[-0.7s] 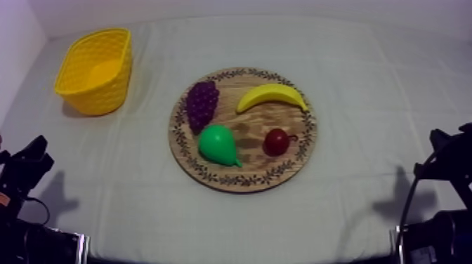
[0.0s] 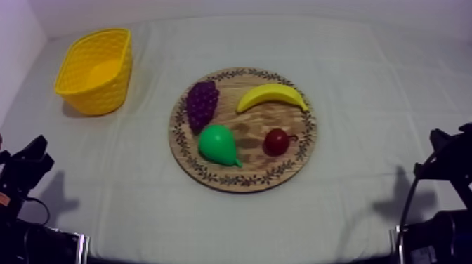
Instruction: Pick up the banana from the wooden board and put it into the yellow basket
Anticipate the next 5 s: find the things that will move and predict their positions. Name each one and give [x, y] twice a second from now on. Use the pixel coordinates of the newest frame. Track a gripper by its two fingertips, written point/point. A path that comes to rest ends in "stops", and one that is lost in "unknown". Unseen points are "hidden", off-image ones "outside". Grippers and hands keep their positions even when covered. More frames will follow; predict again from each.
robot's left gripper: [44, 140]/[44, 140] [44, 132]/[44, 132] [32, 57]/[32, 57] [96, 2]/[96, 2] [168, 25]/[168, 25] [210, 51]/[210, 51] [196, 44]/[223, 74] [206, 49]/[230, 77] [234, 62]/[254, 87] [251, 76]/[268, 99] [258, 90]/[269, 104]

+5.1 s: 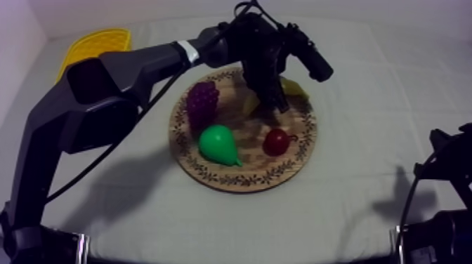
yellow toy banana: [274, 91] [244, 39] [136, 2] [120, 34] [104, 66] [99, 77] [101, 74] stops
robot's left gripper: [258, 90]/[269, 103] [226, 41]/[239, 53] [125, 10]/[140, 16] [81, 55]/[96, 58] [86, 72]/[101, 74] [83, 73]/[104, 75] [95, 67]/[98, 67] [70, 78]/[71, 78] [49, 131]/[49, 131] [46, 144]/[46, 144] [44, 141]/[44, 141]

